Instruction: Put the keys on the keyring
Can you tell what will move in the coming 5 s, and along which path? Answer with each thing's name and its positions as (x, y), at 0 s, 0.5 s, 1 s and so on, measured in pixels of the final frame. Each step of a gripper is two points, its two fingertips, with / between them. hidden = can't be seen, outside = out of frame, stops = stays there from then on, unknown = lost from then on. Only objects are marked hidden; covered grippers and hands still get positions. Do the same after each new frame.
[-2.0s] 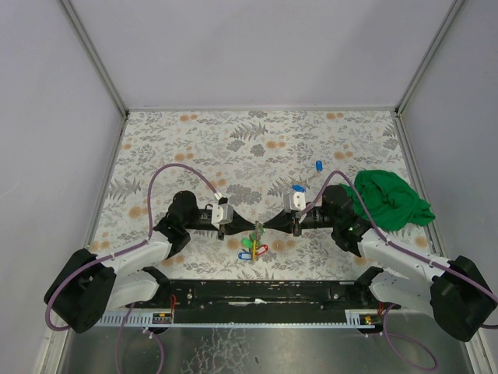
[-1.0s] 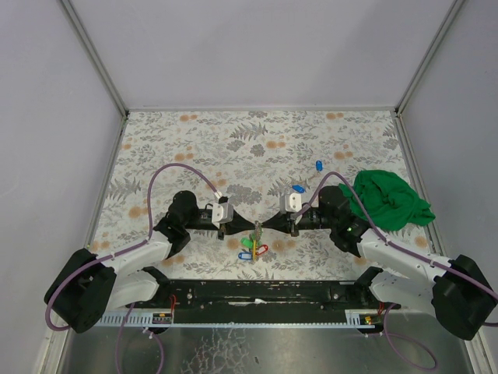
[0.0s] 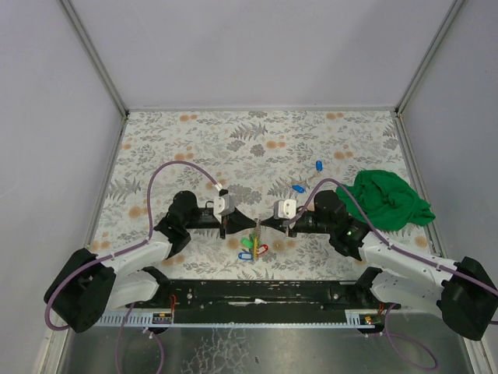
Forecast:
robot's left gripper: (257, 223)/(257, 223) (257, 217)/(257, 217) (256, 212)/(256, 212) (255, 212)/(255, 212) (253, 212)/(254, 212) (252, 208)/(254, 212) (258, 212)/(260, 218) (262, 218)/(263, 223) (264, 224)/(264, 224) (261, 217)/(261, 217) (260, 212)/(260, 212)

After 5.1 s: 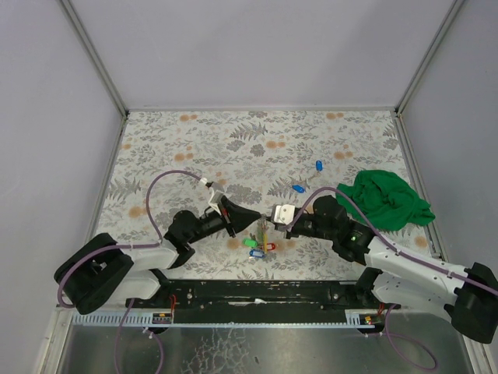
robot's left gripper: (260, 212)/(260, 212) (260, 212)/(262, 216) (261, 214)/(262, 219) (265, 220)/(265, 224) (267, 221)/(267, 221) (265, 213)/(265, 213) (260, 207)/(260, 207) (257, 204)/(257, 205) (250, 206)/(253, 209) (259, 213)/(261, 220) (263, 219)/(264, 220)

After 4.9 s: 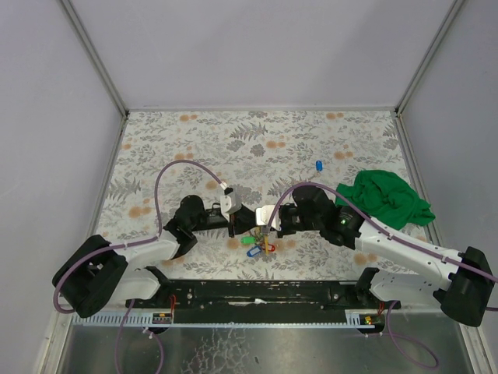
large keyring with yellow grip and tagged keys: (265, 236) (265, 235) (268, 233) (271, 230) (264, 233) (255, 230) (245, 199) (246, 199) (255, 213) (260, 217) (261, 217)
key with green tag: (261, 231) (262, 232) (266, 235) (270, 238) (272, 239) (270, 232) (254, 203) (264, 203) (281, 229) (286, 236) (286, 236)
robot's left gripper: (263, 217)/(264, 220) (263, 222)/(263, 222) (261, 215)/(261, 215) (260, 210)/(260, 210) (253, 208)/(254, 209) (243, 207)/(248, 212) (227, 201)/(234, 205) (217, 200)/(226, 203) (210, 200)/(226, 205) (203, 200)/(223, 206) (195, 200)/(214, 200)
robot's right gripper: (264, 221)/(264, 221) (265, 221)/(265, 221) (265, 218)/(265, 218) (263, 214)/(263, 214) (264, 217)/(264, 217) (258, 217)/(258, 217) (248, 183)/(248, 183) (259, 189)/(259, 189) (276, 221)/(276, 221) (286, 231)/(288, 229) (289, 220)/(312, 209)

